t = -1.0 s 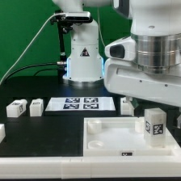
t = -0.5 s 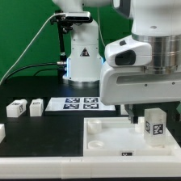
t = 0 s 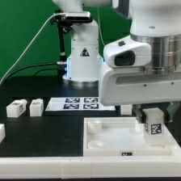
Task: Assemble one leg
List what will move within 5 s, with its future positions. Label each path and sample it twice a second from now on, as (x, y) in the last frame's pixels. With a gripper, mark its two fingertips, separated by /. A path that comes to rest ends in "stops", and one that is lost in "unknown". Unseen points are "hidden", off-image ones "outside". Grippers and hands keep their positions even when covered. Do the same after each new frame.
white square tabletop: (126, 138) (126, 137) (126, 136) (126, 136) (126, 137) (126, 137) (124, 137) (122, 137) (122, 136) (123, 136) (124, 136)
gripper: (144, 122)/(164, 121) (147, 121)/(163, 122) (149, 119)/(160, 125) (151, 117)/(158, 125) (143, 116)/(175, 125) (142, 119)/(175, 117) (133, 122)/(162, 119) (141, 123)/(156, 122) (144, 121)/(159, 124) (155, 119)/(164, 125) (151, 116)/(168, 128)

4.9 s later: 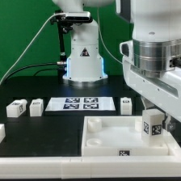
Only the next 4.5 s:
white table leg with tags: (153, 128) (153, 128) (153, 128) (153, 128) (153, 128) (155, 128) (156, 128) (157, 129) (156, 129) (156, 130)
white square tabletop: (124, 136) (124, 136) (124, 136) (124, 136) (124, 136) (125, 135) (126, 132) (126, 133) (125, 136) (125, 139)
gripper: (154, 118)/(165, 126) (141, 118)/(174, 125) (136, 123)/(170, 119) (142, 122)/(164, 120) (144, 122)/(160, 121) (149, 119)/(162, 124) (153, 118)/(159, 125) (152, 117)/(159, 126) (141, 117)/(171, 127) (143, 118)/(175, 127)

